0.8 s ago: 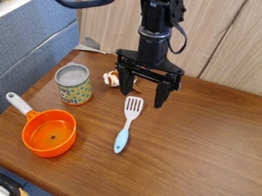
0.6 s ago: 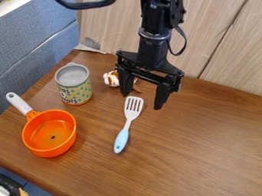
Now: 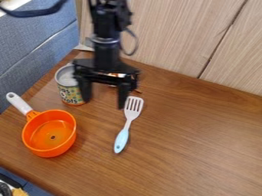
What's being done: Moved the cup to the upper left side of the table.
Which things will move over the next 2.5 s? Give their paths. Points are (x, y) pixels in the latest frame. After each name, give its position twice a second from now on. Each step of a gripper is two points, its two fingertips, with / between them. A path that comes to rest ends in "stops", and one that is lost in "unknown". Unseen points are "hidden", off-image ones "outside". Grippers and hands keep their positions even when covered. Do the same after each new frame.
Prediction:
peas and carrots can: (74, 84) (74, 84) (74, 82) (74, 81) (78, 72) (87, 62)
black robot gripper: (86, 102)/(121, 109) (62, 106)/(95, 112) (54, 102)/(86, 107) (46, 98)/(76, 102) (54, 86)/(83, 90) (67, 75)/(93, 79)

